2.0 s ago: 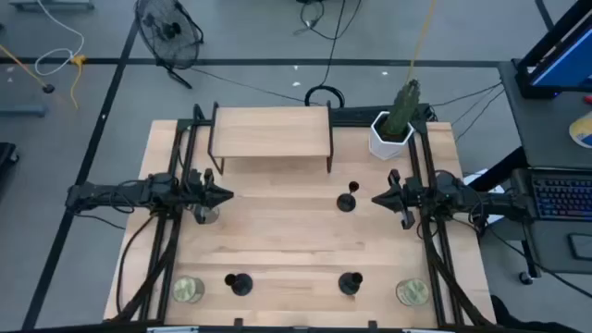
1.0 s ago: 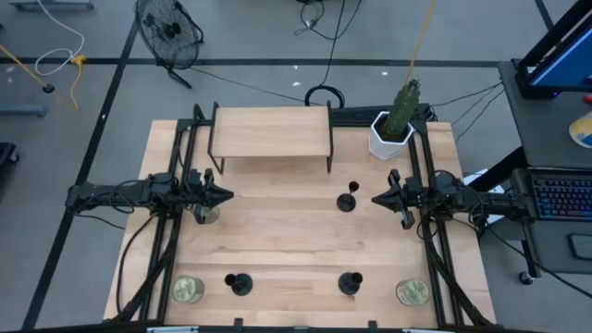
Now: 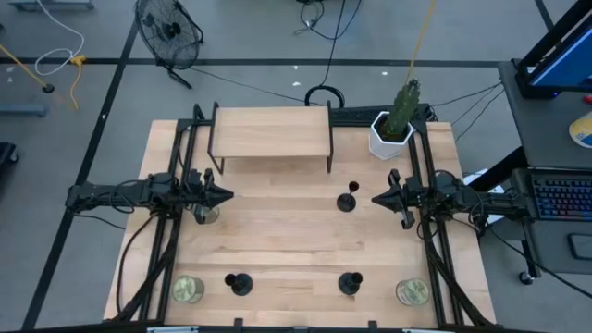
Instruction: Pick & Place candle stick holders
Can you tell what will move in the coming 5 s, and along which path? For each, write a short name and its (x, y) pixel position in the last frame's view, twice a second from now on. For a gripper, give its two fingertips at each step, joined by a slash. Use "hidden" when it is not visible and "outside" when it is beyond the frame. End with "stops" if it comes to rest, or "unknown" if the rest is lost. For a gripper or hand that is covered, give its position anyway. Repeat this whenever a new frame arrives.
robot's right gripper: (370, 203)/(370, 203) (370, 203)/(370, 203) (370, 200)/(370, 200) (373, 183)/(373, 183) (375, 178)/(374, 172) (366, 190)/(366, 178) (364, 197)/(366, 183) (358, 198)/(361, 182) (349, 195)/(353, 180) stops

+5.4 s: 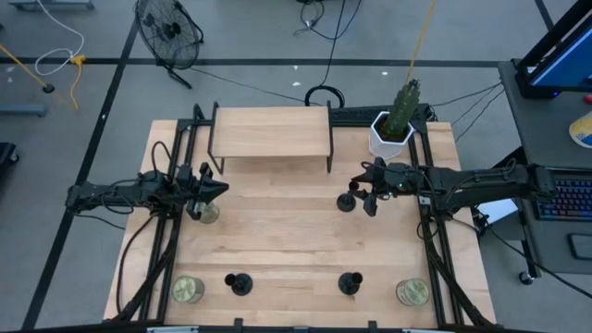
black candlestick holder: (348, 197) (348, 197) (343, 195) (325, 184) (318, 140) (313, 105) (314, 107) (315, 109) stops
robot's right gripper: (348, 191)/(351, 180) (348, 190)/(351, 181) (344, 186)/(346, 179) (341, 170)/(341, 164) (333, 131)/(335, 123) (321, 93)/(325, 87) (315, 92)/(319, 87) (317, 94)/(322, 89) stops

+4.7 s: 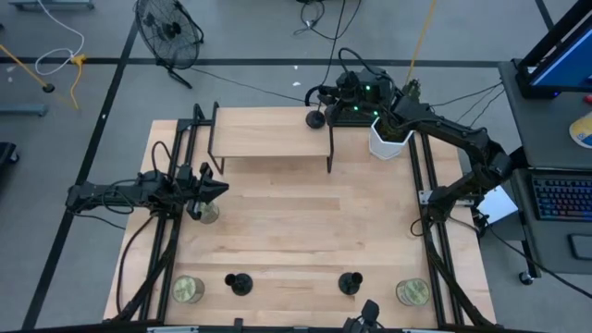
robot's right gripper: (318, 96)/(323, 91) (318, 96)/(323, 90) (317, 97)/(323, 91) (312, 97)/(317, 91) (313, 97)/(318, 91) (312, 96)/(317, 90) (312, 96)/(317, 90) (311, 97)/(318, 88) (311, 95)/(320, 85) (308, 90)/(317, 78) (325, 120)/(328, 104)

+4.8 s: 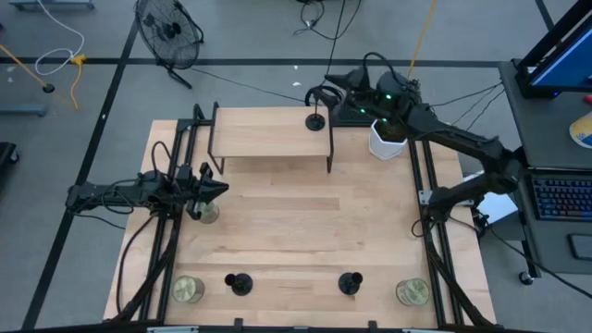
robot's right gripper: (315, 92)/(324, 78) (352, 167)/(347, 151) (362, 184)/(356, 170) (356, 185)/(351, 171) (344, 199)/(339, 184) (353, 232)/(350, 214) (360, 263)/(357, 245) (373, 289)/(368, 269) (378, 286)/(374, 265) (369, 289)/(368, 270) (366, 290)/(366, 271)

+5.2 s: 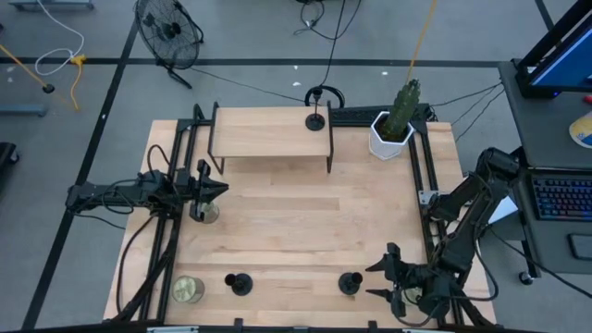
robot's right gripper: (366, 290)/(366, 271) (366, 290)/(366, 271) (365, 290)/(366, 271) (362, 289)/(361, 270) (358, 285)/(358, 266) (356, 283)/(356, 264) (354, 287)/(353, 267) (352, 287)/(351, 267) (351, 285)/(350, 267) (351, 283)/(351, 272) (351, 282)/(350, 273)

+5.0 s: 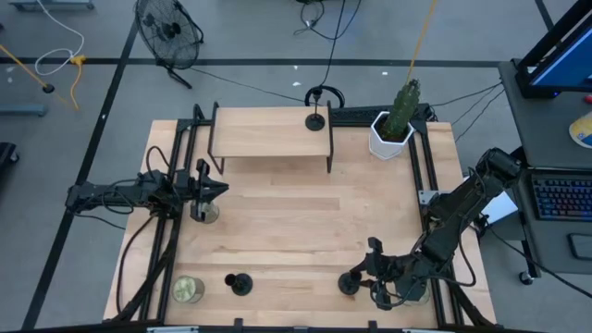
black candlestick holder: (350, 283) (339, 279) (320, 250) (311, 215) (311, 182) (314, 151) (317, 128) stops
robot's right gripper: (351, 282)/(350, 273) (341, 277)/(340, 267) (326, 247)/(326, 238) (320, 204)/(322, 196) (320, 155)/(323, 148) (326, 117)/(330, 111) (317, 112)/(322, 107) (314, 115)/(319, 110) stops

